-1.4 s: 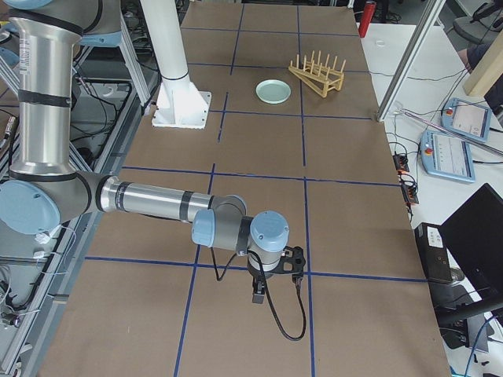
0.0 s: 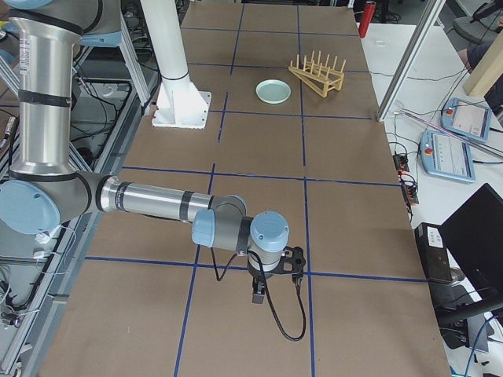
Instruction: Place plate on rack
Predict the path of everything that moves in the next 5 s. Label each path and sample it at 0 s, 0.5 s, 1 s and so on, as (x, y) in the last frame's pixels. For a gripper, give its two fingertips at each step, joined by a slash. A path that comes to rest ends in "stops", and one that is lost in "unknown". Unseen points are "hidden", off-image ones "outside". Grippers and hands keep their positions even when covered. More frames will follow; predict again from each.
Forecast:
pale green plate: (273, 91) (273, 91) (273, 91) (273, 91) (273, 91) (273, 91) (273, 91) (273, 91) (282, 80) (296, 63) (312, 48)
robot's left gripper: outside (285, 2)/(284, 8) (291, 21)/(292, 26) (285, 55)/(290, 61) (282, 87)/(286, 97) (277, 97)/(280, 107) (275, 101)/(277, 108) (275, 104)/(275, 107) (290, 88)/(290, 89) (310, 53)/(310, 53) (326, 33)/(327, 33)

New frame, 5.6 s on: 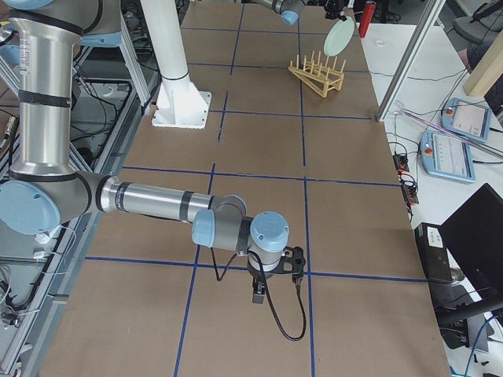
pale green plate: (339, 36) (339, 41) (339, 46) (336, 52) (333, 58) (332, 62) stops
robot's left gripper: (343, 26)/(343, 25) (345, 33)/(345, 32) (340, 39)/(340, 39) (334, 48)/(334, 47) (333, 51)/(333, 51) (333, 50)/(337, 45) (325, 29)/(330, 25) (317, 15)/(318, 16) (304, 1)/(301, 8) outside outside

